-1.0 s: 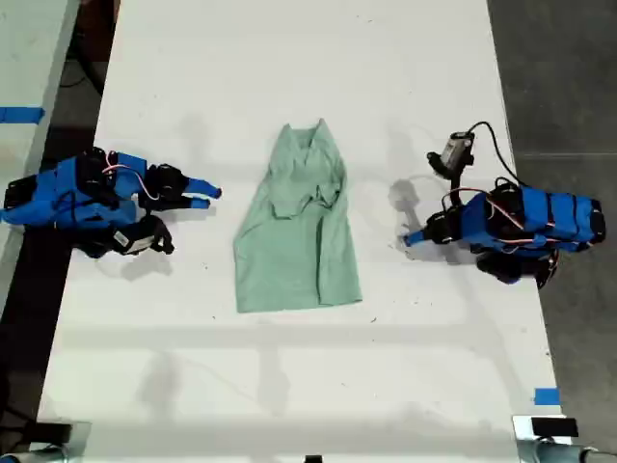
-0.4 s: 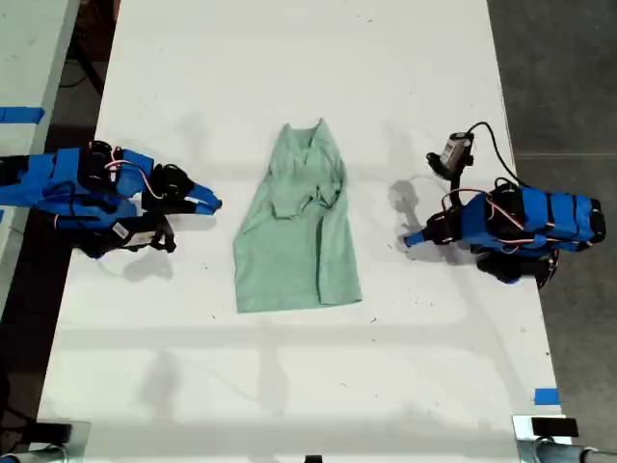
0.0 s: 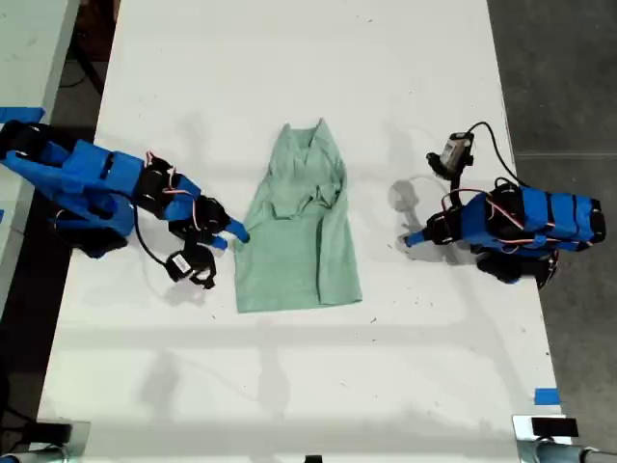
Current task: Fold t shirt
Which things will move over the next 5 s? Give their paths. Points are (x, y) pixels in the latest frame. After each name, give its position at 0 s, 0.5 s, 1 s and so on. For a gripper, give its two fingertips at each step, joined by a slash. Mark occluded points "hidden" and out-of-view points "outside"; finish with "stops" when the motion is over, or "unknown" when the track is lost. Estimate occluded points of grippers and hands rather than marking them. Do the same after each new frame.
robot's left gripper: (231, 244)/(242, 239) (241, 274)/(256, 272) (250, 277)/(251, 277) (255, 270)/(256, 270) (292, 255)/(293, 255) (311, 260)/(322, 261) (284, 241)/(293, 241) (205, 205)/(207, 204) (208, 210)/(211, 208) (210, 217)/(218, 211) (210, 217)/(218, 211)

